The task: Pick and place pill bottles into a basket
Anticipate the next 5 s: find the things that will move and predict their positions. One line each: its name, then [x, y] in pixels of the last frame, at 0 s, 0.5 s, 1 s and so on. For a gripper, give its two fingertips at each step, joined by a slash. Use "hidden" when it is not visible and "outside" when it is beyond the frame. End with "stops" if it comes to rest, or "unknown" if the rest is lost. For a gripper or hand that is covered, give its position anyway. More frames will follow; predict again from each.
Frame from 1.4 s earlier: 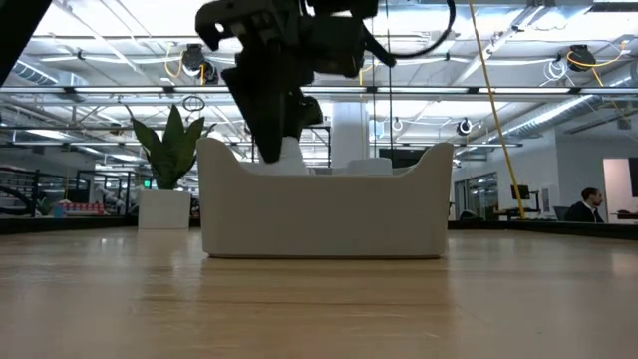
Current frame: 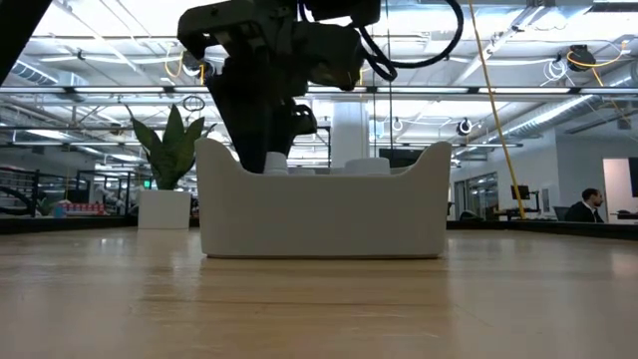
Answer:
robot's left gripper: [274, 191]/[257, 182] [302, 178]/[278, 161] [331, 12]/outside outside outside [183, 55]/[172, 33] [183, 101]/[175, 84] [181, 126]/[180, 111] [167, 119]/[163, 103] [163, 131]/[158, 117] [163, 131]/[158, 117]
robot's right gripper: outside outside outside outside outside [498, 9]/[495, 27] [483, 76]/[483, 85] [482, 90]/[482, 99] [485, 107]/[482, 116] [502, 105]/[489, 119] [505, 91]/[490, 107]

